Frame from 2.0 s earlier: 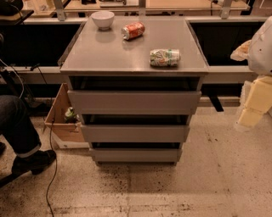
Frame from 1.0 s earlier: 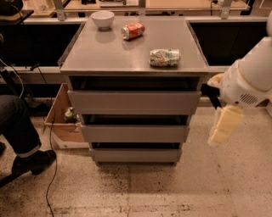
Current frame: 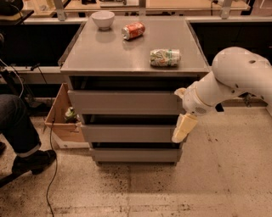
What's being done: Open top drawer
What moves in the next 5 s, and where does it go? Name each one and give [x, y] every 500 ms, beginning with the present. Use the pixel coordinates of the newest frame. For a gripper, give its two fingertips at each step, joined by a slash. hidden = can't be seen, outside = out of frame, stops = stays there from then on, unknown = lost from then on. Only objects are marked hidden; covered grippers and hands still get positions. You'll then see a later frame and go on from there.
gray drawer: [134, 95] [134, 95] [134, 95] [134, 95] [134, 95] [134, 95] [134, 95] [134, 97] [134, 101] [134, 102] [134, 104]
robot gripper: [175, 92]/[175, 141] [174, 90]/[173, 139] [171, 88]/[167, 135] [168, 86]/[161, 129] [164, 84]/[155, 124] [161, 81]/[152, 119] [157, 82]/[149, 114] [154, 91]/[149, 111] [153, 101]/[151, 111] [152, 102]/[151, 116] [151, 106]/[151, 135]

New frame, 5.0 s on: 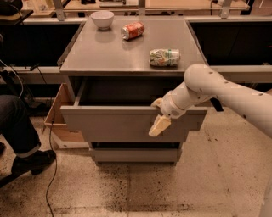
gray drawer: [134, 104] [134, 106] [134, 109] [134, 113] [134, 121] stops
robot gripper: [151, 106]/[151, 135] [151, 110]/[153, 139] [151, 114]/[154, 144] [151, 122]/[155, 147] [153, 138]/[156, 146] [155, 124]/[160, 145] [159, 105]/[170, 147] [161, 104]/[165, 127] [158, 109]/[161, 119] [156, 112]/[158, 114] [155, 113]/[156, 115]

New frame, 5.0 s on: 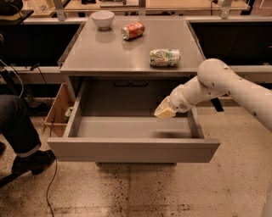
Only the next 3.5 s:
gray drawer: [134, 121] [134, 121] [134, 121] [134, 123] [134, 125] [134, 126] stops
robot gripper: [155, 113]/[156, 115] [152, 122]/[153, 125] [152, 130]/[153, 132] [151, 136]/[153, 138] [151, 135]/[153, 137] [151, 131]/[153, 133] [151, 126]/[153, 128] [164, 107]/[166, 109]

